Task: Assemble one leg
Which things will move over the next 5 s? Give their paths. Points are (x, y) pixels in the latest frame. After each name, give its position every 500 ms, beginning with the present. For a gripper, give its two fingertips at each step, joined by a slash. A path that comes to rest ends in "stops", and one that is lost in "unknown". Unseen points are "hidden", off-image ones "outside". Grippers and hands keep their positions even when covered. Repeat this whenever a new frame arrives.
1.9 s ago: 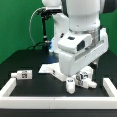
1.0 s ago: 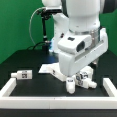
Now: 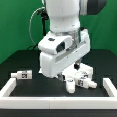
white table leg: (71, 85) (71, 85) (71, 85) (71, 85) (71, 85) (70, 85) (70, 85) (59, 85) (48, 85) (37, 86) (33, 87)
gripper: (63, 79)/(76, 70) (58, 78)/(73, 71) (56, 82)/(73, 76) (55, 86)/(72, 81) (63, 85)/(81, 82) (61, 90)/(78, 86) (66, 89)/(74, 87) (55, 89)/(62, 87) (31, 91)/(38, 89) (29, 91)/(42, 88) (54, 75)/(68, 71)

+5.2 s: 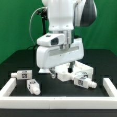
white table leg: (85, 82) (85, 82) (85, 82) (85, 82) (83, 81) (77, 76) (87, 71) (84, 69) (66, 62) (54, 58) (52, 59)
gripper: (55, 78)/(68, 73) (59, 78)/(72, 73) (79, 79)/(89, 74) (79, 86)/(89, 81) (81, 85)/(86, 82) (68, 76)/(73, 74) (85, 71)/(91, 70) (85, 72)/(91, 70) (62, 61)/(68, 60) (51, 60)/(58, 59) (49, 64)/(56, 62)

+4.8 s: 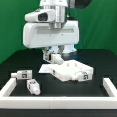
white table leg: (53, 58) (50, 60) (47, 63) (44, 70) (43, 76) (42, 78) stops
gripper: (49, 59)/(56, 58) (46, 62)/(52, 61) (43, 64)/(50, 63) (39, 74)/(46, 72) (39, 79)/(45, 77) (39, 80)/(45, 78) (41, 74)/(55, 70) (52, 70)/(66, 67) (68, 69)/(81, 67) (77, 69)/(89, 66) (84, 72)/(94, 68)

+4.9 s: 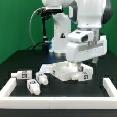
white table leg: (82, 76) (82, 76) (82, 76) (82, 76) (80, 76) (78, 75) (74, 68) (70, 63) (69, 61) (53, 59) (54, 58)
white square tabletop: (69, 70) (69, 70) (69, 70) (69, 70) (69, 69) (70, 68) stops
gripper: (83, 71)/(93, 68) (85, 74)/(94, 69) (86, 77)/(93, 72) (82, 79)/(90, 74) (82, 79)/(89, 74) (84, 78)/(87, 75) (82, 74)/(85, 72) (73, 62)/(77, 60) (73, 63)/(77, 61) (52, 60)/(57, 59) (51, 60)/(57, 60)

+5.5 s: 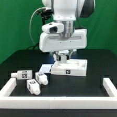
white table leg: (60, 58) (49, 62) (38, 66) (37, 67) (36, 68) (36, 69) stops
white square tabletop: (70, 67) (70, 67) (70, 67) (70, 67) (70, 67) (70, 67) (70, 67) (70, 67) (70, 67) (71, 67) (72, 67)
gripper: (60, 60)/(66, 59) (44, 61)/(50, 60) (37, 69)/(43, 68) (35, 69)/(43, 68) (36, 67)/(49, 65) (46, 62)/(60, 61) (46, 62)/(60, 62) (48, 65)/(61, 65) (48, 67)/(60, 67) (53, 67)/(55, 67) (57, 66)/(59, 66)

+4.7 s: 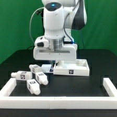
white square tabletop: (71, 67) (73, 67) (74, 68) (75, 81) (79, 86) (83, 88) (85, 88) stops
gripper: (54, 67)/(56, 67) (55, 66)/(56, 66) (54, 67)/(55, 67) (52, 80)/(53, 80) (52, 84)/(53, 84) (57, 89)/(58, 89) (62, 91)/(63, 91) (55, 83)/(67, 84) (50, 70)/(68, 71) (52, 69)/(69, 70) (57, 66)/(73, 66)

